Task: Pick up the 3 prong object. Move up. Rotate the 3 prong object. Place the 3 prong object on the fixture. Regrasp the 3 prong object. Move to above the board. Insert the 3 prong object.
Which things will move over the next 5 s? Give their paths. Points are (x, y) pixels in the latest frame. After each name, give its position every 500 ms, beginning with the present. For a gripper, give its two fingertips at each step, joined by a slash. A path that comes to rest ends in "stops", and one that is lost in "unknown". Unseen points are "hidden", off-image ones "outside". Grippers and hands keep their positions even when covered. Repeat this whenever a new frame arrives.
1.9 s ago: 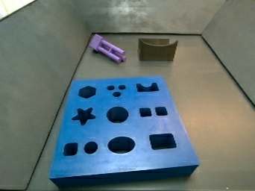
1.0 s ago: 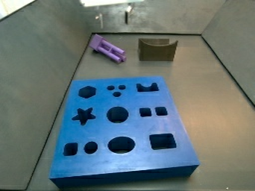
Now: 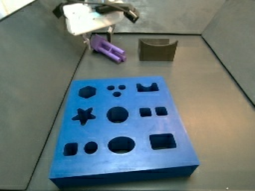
purple three-prong peg: (107, 48) (107, 48) (107, 48) (107, 49) (106, 49) (106, 43) (110, 32) (119, 22) (116, 21) (111, 22) (106, 22)
gripper: (109, 42)/(91, 49) (108, 45)/(91, 52) (107, 47)/(91, 54) (103, 49)/(96, 52) (103, 50)/(95, 53) (102, 44)/(94, 47) (105, 35)/(97, 38) (117, 24)/(109, 26) (117, 25)/(107, 26) stops

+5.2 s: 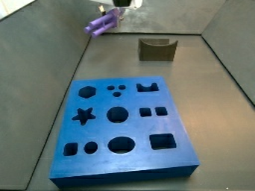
purple three-prong peg: (104, 22) (100, 21) (98, 20) (97, 18) (99, 17) (103, 17) (107, 17) (109, 17) (111, 20) (111, 29) (111, 37)
gripper: (117, 27)/(107, 25) (115, 27)/(109, 24) (114, 28)/(110, 24) (112, 28)/(112, 24) (110, 28)/(114, 24) (109, 27)/(115, 24) (108, 27)/(116, 25) (107, 26)/(117, 25) (107, 26)/(117, 26) (107, 37)/(117, 38) (108, 47)/(117, 47)

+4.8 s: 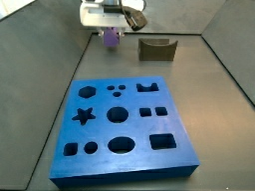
gripper: (108, 44)/(117, 44) (103, 47)/(124, 48) (102, 35)/(124, 36) (101, 23)/(124, 23) (101, 28)/(122, 25) (103, 30)/(120, 24) (106, 31)/(117, 23) (110, 31)/(113, 22) (114, 31)/(109, 22) (118, 31)/(106, 23) (121, 30)/(103, 24)

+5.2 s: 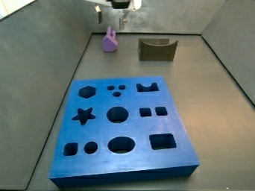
purple three-prong peg: (110, 40) (110, 40) (110, 40) (110, 40) (110, 39) (112, 36) (111, 24) (110, 11) (117, 7) (124, 3) (132, 1)
gripper: (122, 29)/(102, 24) (123, 28)/(101, 26) (123, 30)/(100, 29) (122, 42)/(101, 40) (123, 50)/(102, 48) (118, 44)/(108, 44) (118, 33)/(108, 33) (118, 19)/(107, 19) (117, 3)/(105, 2) (128, 2)/(116, 3) (141, 4)/(128, 6)

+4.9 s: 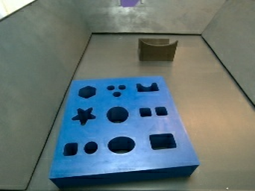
purple three-prong peg: (129, 0) (143, 1) (153, 2) (158, 4) (158, 7) (158, 12) (157, 21) (157, 32) (157, 32) (160, 39) (160, 39)
gripper: (138, 4)/(126, 5) (152, 6)/(139, 7) (163, 7)/(150, 9) (171, 8)/(158, 9) (171, 8)/(158, 8) (171, 8)/(157, 7) (168, 25)/(155, 24) (167, 36)/(155, 36) (167, 36)/(155, 36) (177, 26)/(150, 25) (182, 3)/(152, 2)

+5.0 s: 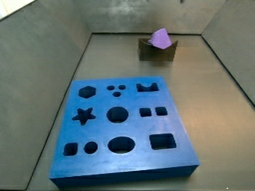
gripper: (182, 3)/(152, 2) outside outside outside outside outside outside outside (180, 8)/(151, 7) (176, 29)/(150, 29) (172, 45)/(148, 46)

